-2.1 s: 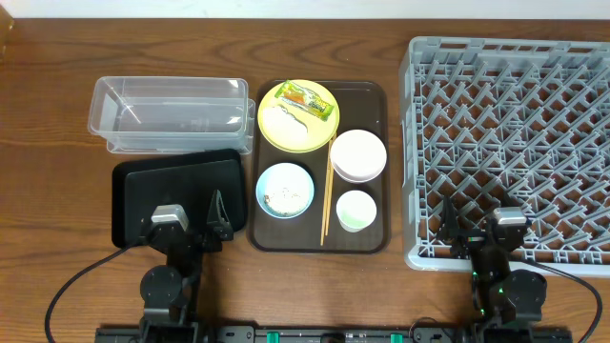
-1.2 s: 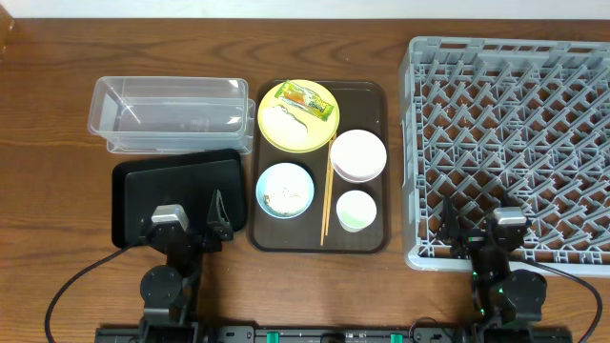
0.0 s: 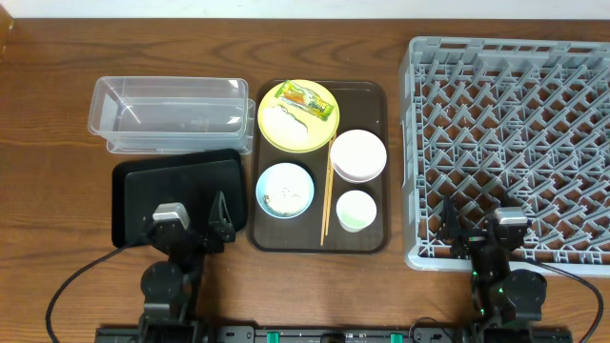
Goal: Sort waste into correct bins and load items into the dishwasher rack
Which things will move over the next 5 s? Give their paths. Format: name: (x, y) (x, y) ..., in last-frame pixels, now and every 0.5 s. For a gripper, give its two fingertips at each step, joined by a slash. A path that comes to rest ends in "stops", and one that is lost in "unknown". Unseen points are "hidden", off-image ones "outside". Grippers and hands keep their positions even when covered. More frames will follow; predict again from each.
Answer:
robot's left gripper: (174, 200)/(220, 196) (174, 200)/(221, 192) (183, 205)/(230, 194) (213, 140)/(255, 134) (271, 112)/(310, 113) (283, 125)/(317, 126) (291, 130)/(310, 130) (293, 131)/(296, 131) (240, 106)/(242, 105) (214, 107)/(235, 97) (270, 81)/(292, 76)
robot's right gripper: (447, 197)/(499, 194) (451, 188)/(503, 189) (451, 172)/(502, 175) stops

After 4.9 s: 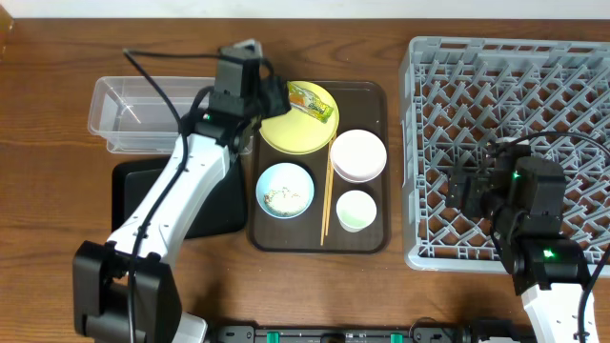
green and yellow snack wrapper: (304, 102) (304, 102) (304, 102) (305, 103) (305, 104) (304, 106) (304, 108) (271, 95) (222, 104) (202, 115) (205, 115)
robot's left gripper: (264, 92)/(286, 86) (291, 97)/(316, 93) (298, 114)/(320, 107) (304, 114)/(314, 111) (303, 116)/(314, 112) (304, 116)/(315, 111) (310, 118)/(310, 118) (291, 112)/(291, 112) (206, 110)/(206, 109) (190, 118)/(211, 99) (245, 140)/(280, 135)

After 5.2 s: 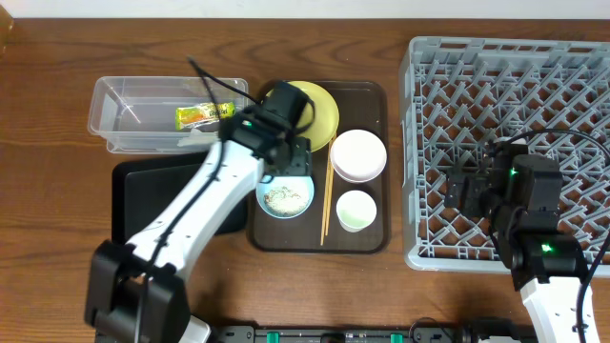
light blue bowl: (285, 191) (285, 191) (283, 191) (282, 183) (253, 184) (216, 188) (204, 187) (206, 178) (205, 172) stops
leftover white rice: (284, 200) (284, 200) (283, 200) (282, 192) (252, 192) (214, 195) (199, 201) stops
robot's left gripper: (269, 159)/(303, 159) (301, 184)/(326, 188) (309, 190)/(318, 192) (313, 189)/(314, 189) (297, 170)/(298, 170) (237, 168)/(237, 168) (212, 172)/(212, 172) (198, 161)/(198, 161) (197, 159)/(196, 158) stops

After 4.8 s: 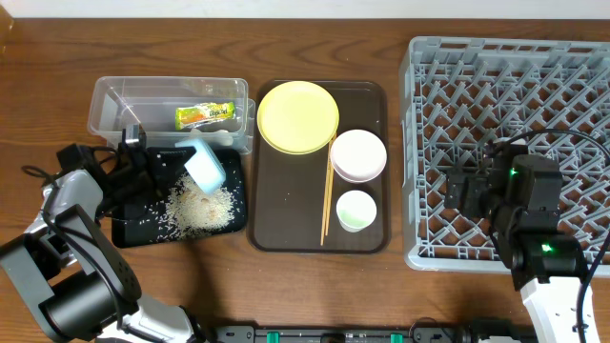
light blue bowl: (201, 166) (206, 171) (246, 181) (270, 182) (284, 183) stops
white cup: (356, 211) (356, 211) (356, 211) (356, 211) (356, 211) (356, 211) (356, 205) (359, 179) (362, 153) (373, 151) (381, 156)
robot's left gripper: (192, 152)/(192, 151) (194, 153)/(194, 153) (260, 169)/(261, 169) (312, 183)/(314, 184) (305, 185)/(321, 189) (317, 167)/(337, 174) (342, 206)/(344, 207) (317, 163)/(318, 163) (340, 132)/(340, 132) (364, 161)/(365, 161) (370, 163)/(370, 163)
robot's right gripper: (449, 174)/(499, 177) (449, 174)/(499, 177) (449, 174)/(500, 177) (449, 174)/(500, 177) (449, 174)/(500, 177) (449, 174)/(500, 177) (449, 174)/(500, 177) (446, 158)/(497, 158) (390, 181)/(418, 152) (383, 180)/(398, 141) (380, 178)/(391, 141)

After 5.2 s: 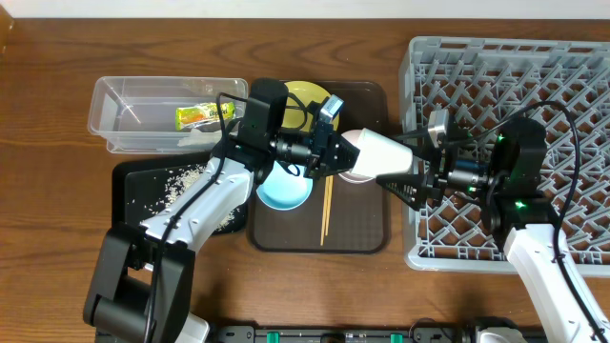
white cup: (382, 155) (381, 154) (384, 153) (421, 147) (475, 159) (494, 177) (492, 186) (491, 188) (491, 188) hidden (491, 188)
robot's left gripper: (370, 162)/(370, 162) (370, 162)/(370, 162) (366, 163)/(371, 159) (316, 169)/(329, 166) (276, 162)/(295, 162) (273, 162)/(293, 161) (272, 163)/(293, 163) (240, 184)/(265, 182) (209, 196)/(236, 186) (194, 198)/(219, 182) (188, 200)/(212, 182)
robot's right gripper: (377, 179)/(388, 142) (378, 174)/(386, 146) (379, 171)/(388, 150) (402, 170)/(421, 163) (476, 166)/(506, 169) (491, 178)/(520, 185) (480, 179)/(523, 189) (458, 126)/(491, 132) (371, 123)/(400, 108) (356, 141)/(380, 126) (370, 150)/(373, 147)

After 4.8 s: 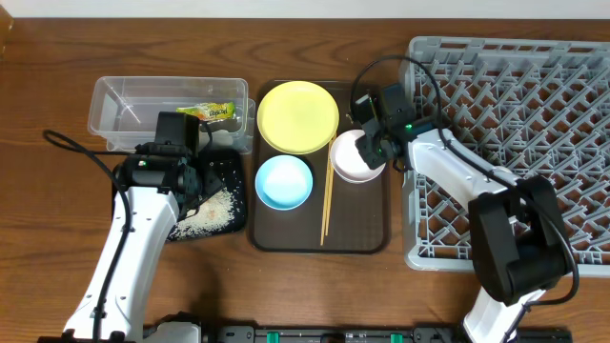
light blue bowl: (284, 183) (284, 183) (284, 183) (284, 183) (284, 183) (284, 183) (284, 183) (284, 183) (284, 183) (286, 184) (312, 157)
pale pink bowl: (358, 156) (361, 150) (410, 87) (463, 46) (470, 54) (458, 70) hidden (435, 91) stops
robot's left gripper: (186, 200)/(210, 182) (188, 201)/(212, 183) (188, 201)/(212, 183) (188, 201)/(212, 182) (188, 201)/(212, 182) (188, 201)/(212, 182) (188, 201)/(212, 182) (188, 201)/(212, 182) (174, 210)/(199, 191) stops
robot's right gripper: (362, 149)/(378, 139) (374, 145)/(374, 145) (439, 63)/(439, 63) (505, 23)/(505, 23) (490, 42)/(490, 42) (475, 64)/(475, 64) (445, 96)/(470, 87) (379, 115)/(411, 99) (309, 160)/(335, 144) (302, 186)/(315, 179) (328, 157)/(328, 157)

